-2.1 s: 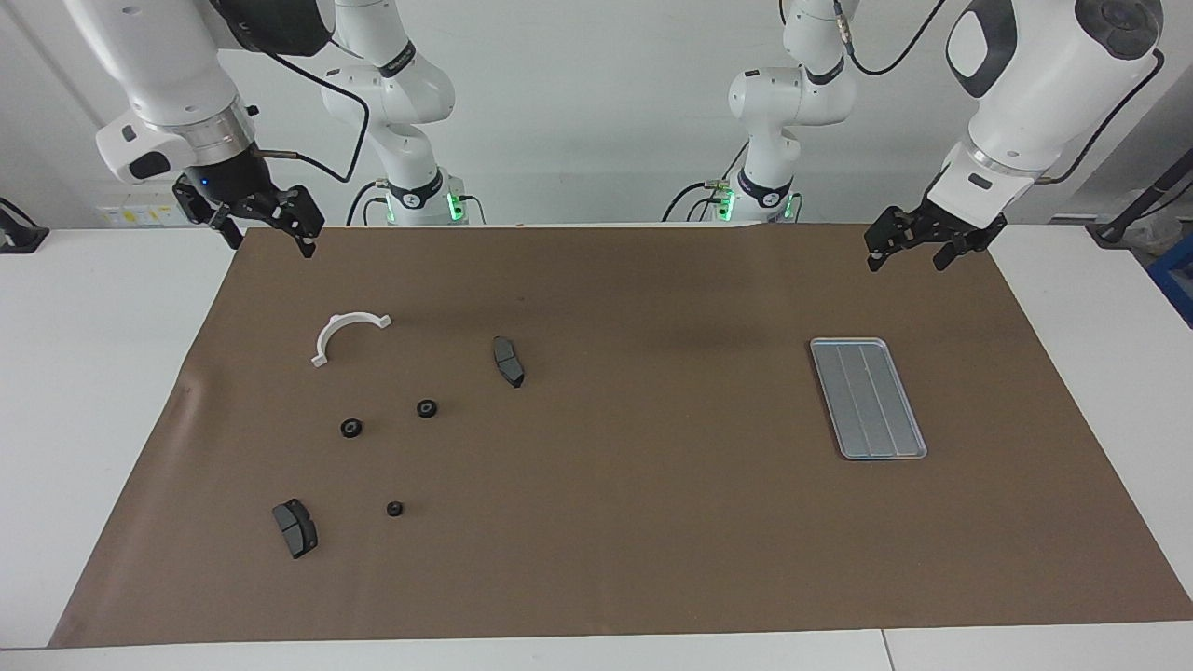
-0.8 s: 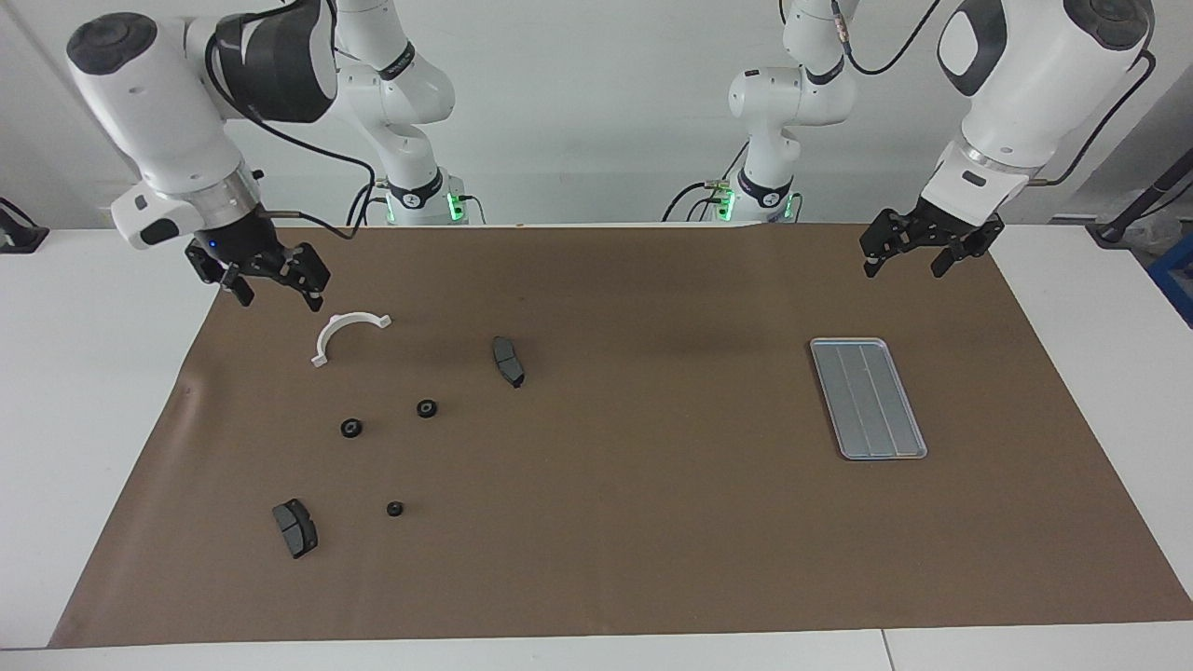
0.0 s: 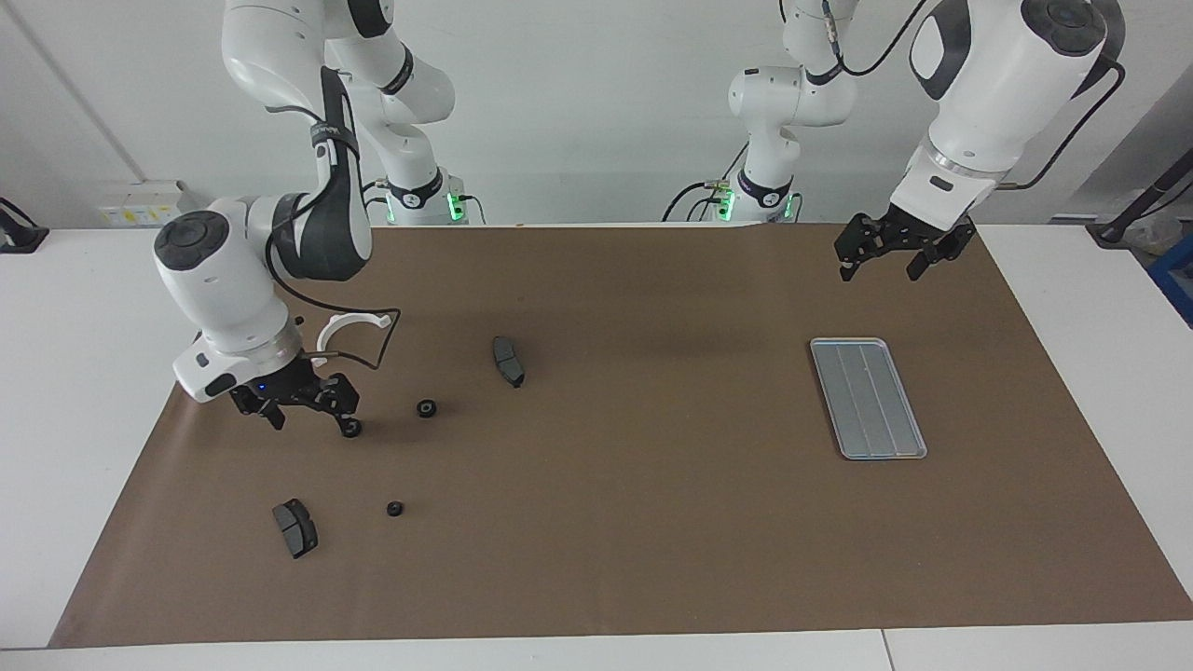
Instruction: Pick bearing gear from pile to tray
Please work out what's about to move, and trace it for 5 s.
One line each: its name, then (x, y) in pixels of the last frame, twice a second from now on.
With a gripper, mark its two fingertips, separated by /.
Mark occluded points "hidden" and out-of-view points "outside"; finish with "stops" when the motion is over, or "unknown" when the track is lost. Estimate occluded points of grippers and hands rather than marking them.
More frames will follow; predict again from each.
black bearing gear: (351, 429) (351, 429) (351, 429) (351, 429) (351, 429) (349, 427) (359, 417) (449, 403) (555, 398) (614, 400) (621, 406)
robot's right gripper: (283, 425)/(343, 425) (302, 435)/(359, 433) (318, 430)/(372, 428) (329, 429)/(368, 426) (333, 428)/(368, 426) (341, 429)/(361, 428) (336, 414)/(357, 414) (444, 402)/(464, 405) (547, 394)/(565, 399) (612, 403)/(629, 409) (606, 401)/(643, 413)

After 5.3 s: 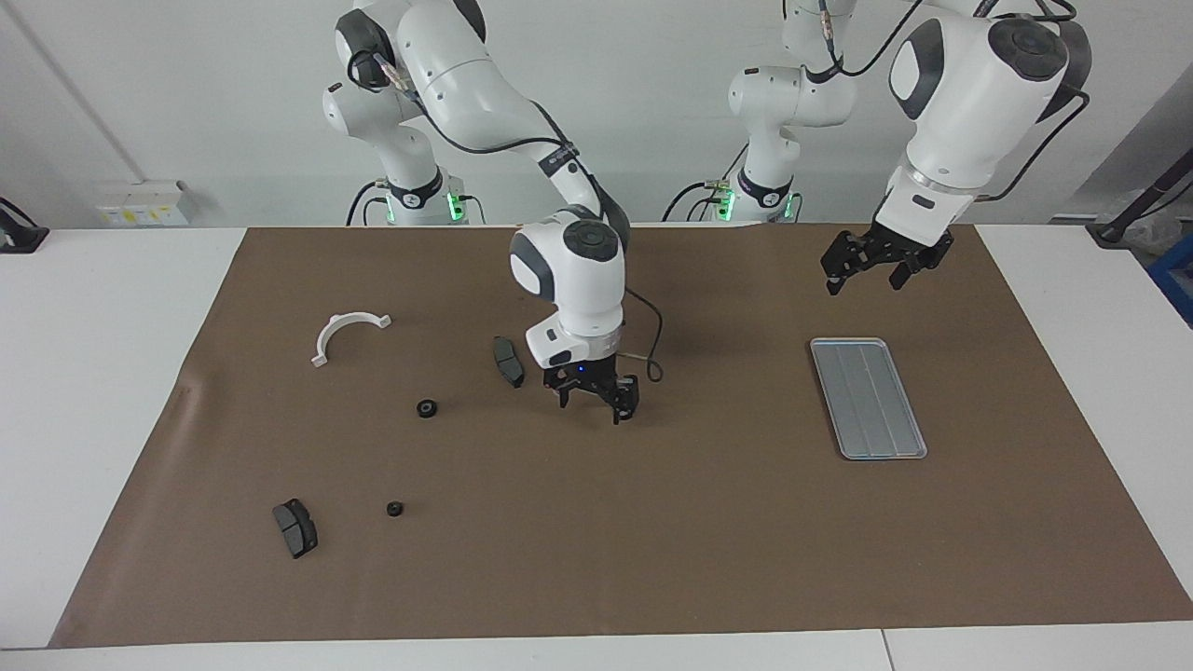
robot's left gripper: (836, 290)/(894, 284) (735, 325)/(791, 316) (660, 365)/(715, 355) (612, 395)/(666, 387) (601, 414)/(653, 408) (593, 410)/(644, 405) (592, 409)/(642, 406) (593, 416)/(643, 413) (597, 416)/(641, 414) (607, 417)/(630, 416) (610, 417)/(628, 416)
robot's right gripper: (562, 407)/(612, 422) (427, 409)/(483, 415) (400, 415)/(454, 413) (393, 407)/(444, 403) (407, 409)/(445, 405) (416, 409)/(435, 407) stops

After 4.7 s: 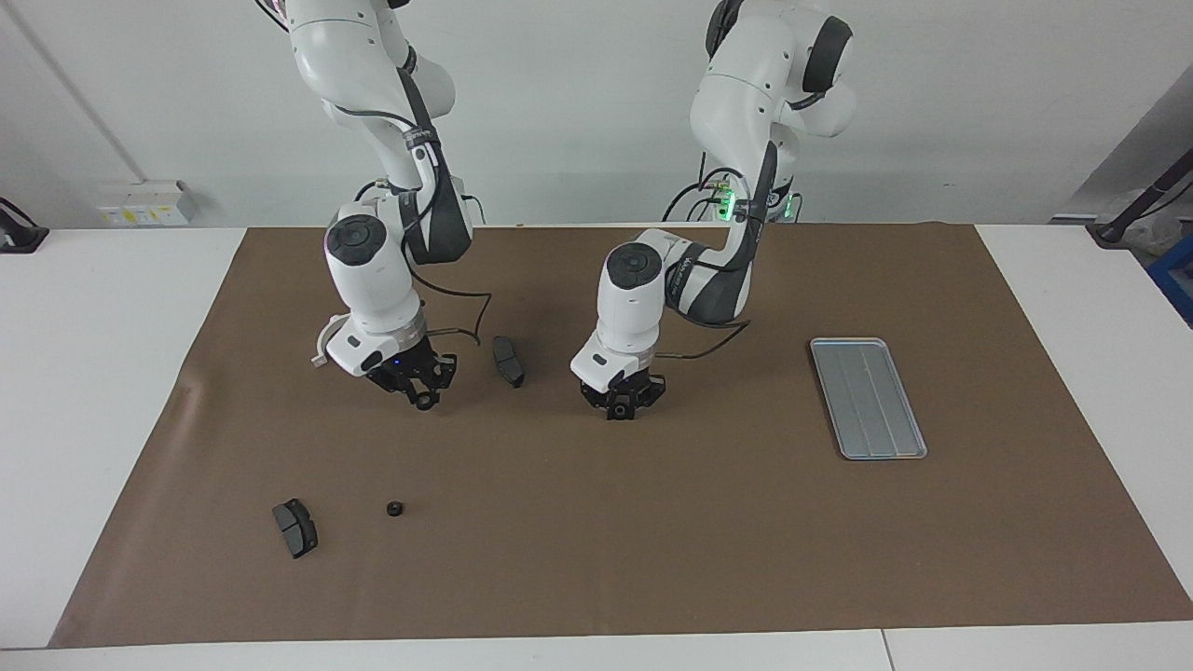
black bearing gear: (621, 410) (638, 414) (719, 409) (801, 404) (851, 406) stops
black bearing gear: (423, 401) (428, 400) (487, 390) (563, 388) (622, 395) stops
robot's left gripper: (610, 417)/(628, 416) (615, 417)/(634, 416) (701, 418)/(721, 416) (801, 405)/(822, 406) (843, 412)/(862, 413) (854, 406)/(873, 407) (839, 404)/(890, 408) (724, 400)/(773, 395) (623, 386)/(674, 381) (596, 399)/(646, 394) (600, 405)/(645, 400)
robot's right gripper: (415, 401)/(435, 399) (416, 401)/(435, 399) (468, 391)/(487, 392) (583, 384)/(601, 386) (615, 395)/(633, 398) (596, 394)/(640, 401) (466, 427)/(520, 438) (366, 483)/(424, 488) (363, 514)/(417, 516) (374, 519)/(402, 521) (380, 518)/(408, 519)

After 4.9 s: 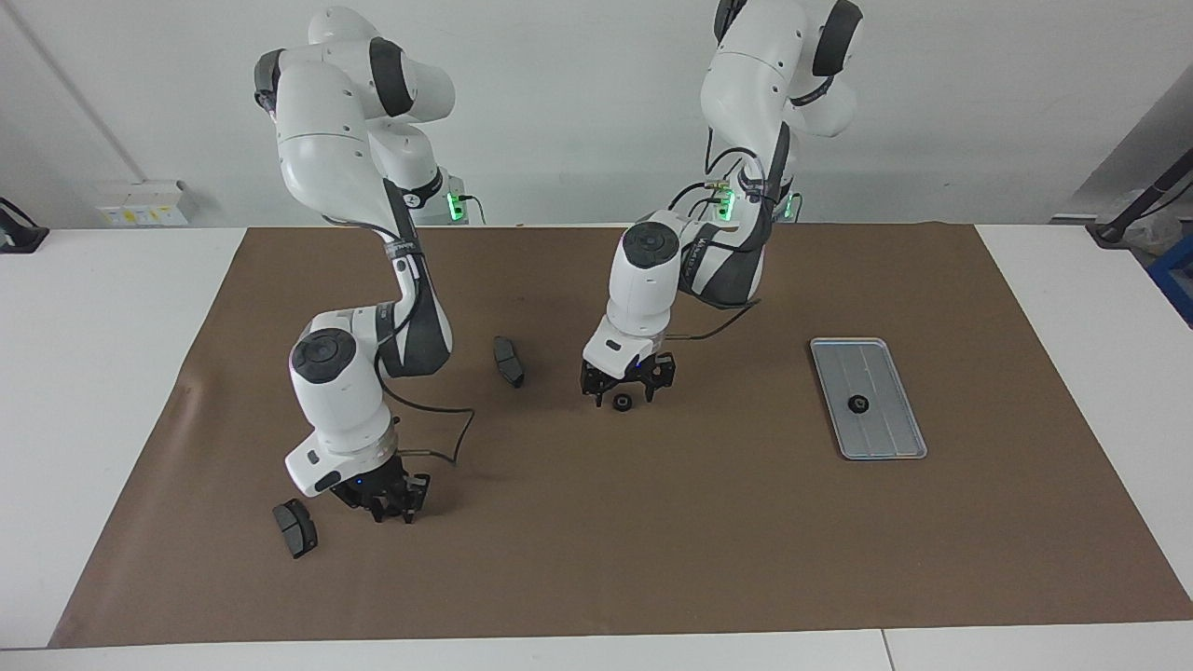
black bearing gear: (623, 401) (623, 401) (622, 401) (621, 402) (651, 415) (710, 430) (761, 416) (860, 377) (875, 372) stops
small black bearing gear: (395, 509) (395, 509) (396, 507) (397, 502) (391, 460) (421, 445) (478, 432) (603, 405) (623, 402) stops
robot's left gripper: (599, 404)/(645, 399) (597, 404)/(640, 400) (601, 407)/(638, 404) (609, 407)/(628, 405) (632, 417)/(651, 414) (771, 431)/(791, 429) (856, 403)/(875, 405) (873, 377)/(891, 382) (867, 368)/(900, 377) (810, 382)/(863, 386) (705, 381)/(755, 375)
robot's right gripper: (380, 518)/(408, 519) (380, 517)/(408, 519) (384, 515)/(401, 516) (390, 501)/(404, 502) (382, 460)/(397, 461) (476, 436)/(489, 439) (587, 410)/(600, 413) (617, 407)/(629, 410) (610, 406)/(633, 412) (561, 417)/(611, 429) (407, 419)/(466, 428)

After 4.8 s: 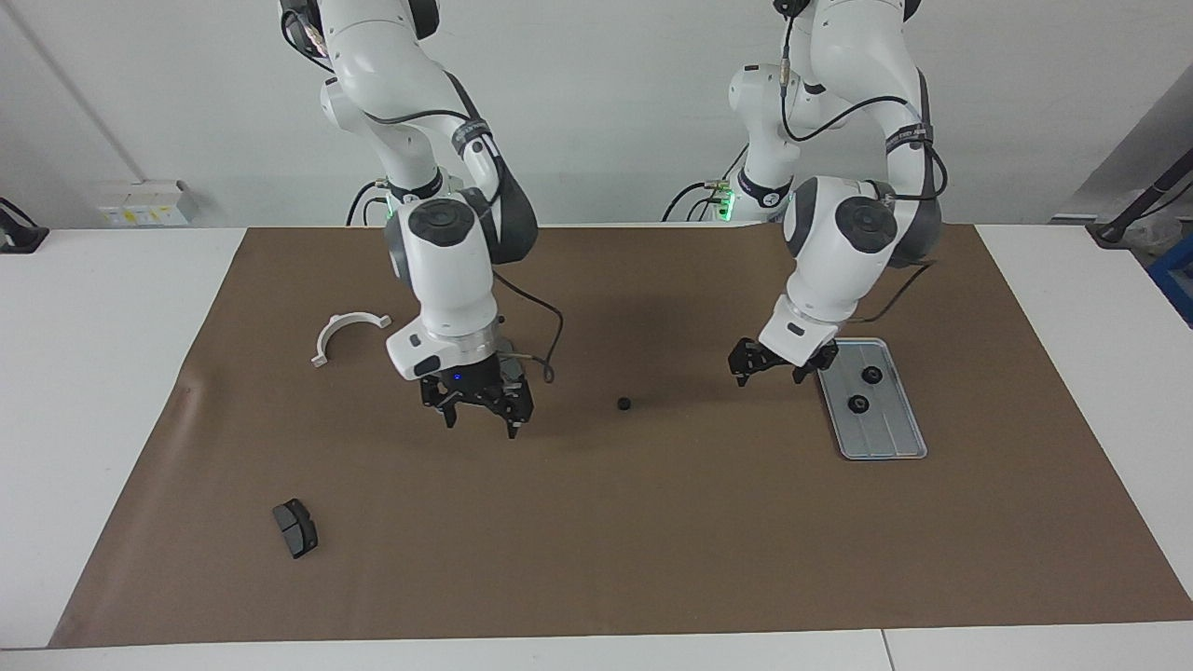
small black bearing gear: (624, 403) (624, 403) (624, 403) (624, 403) (624, 403) (624, 403) (624, 403) (623, 404) (630, 408) (730, 421) (869, 423)
robot's left gripper: (747, 383)/(799, 380) (650, 385)/(699, 377) (614, 405)/(662, 397) (604, 405)/(647, 399) (602, 405)/(641, 400) (602, 403)/(636, 399) (606, 401)/(630, 398) (613, 400)/(623, 399) (624, 405)/(634, 404) (773, 425)/(784, 424) (868, 414)/(879, 415)
robot's right gripper: (455, 425)/(511, 435) (378, 402)/(439, 412) (329, 357)/(393, 369) (246, 299)/(314, 309) (232, 247)/(299, 255) (241, 244)/(308, 250) stops

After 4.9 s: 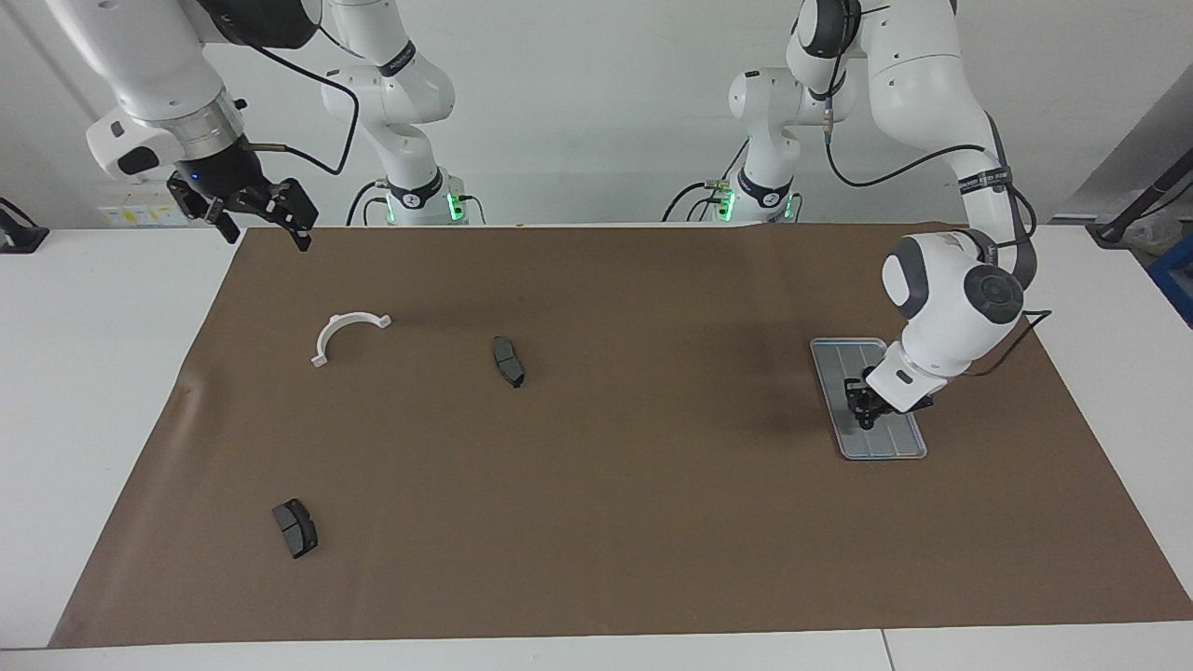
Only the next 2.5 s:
robot's left gripper: (861, 415)/(872, 416) (880, 418)/(894, 419) (884, 398)/(939, 401) (899, 312)/(964, 316) (902, 235)/(969, 240) (902, 232)/(969, 237)

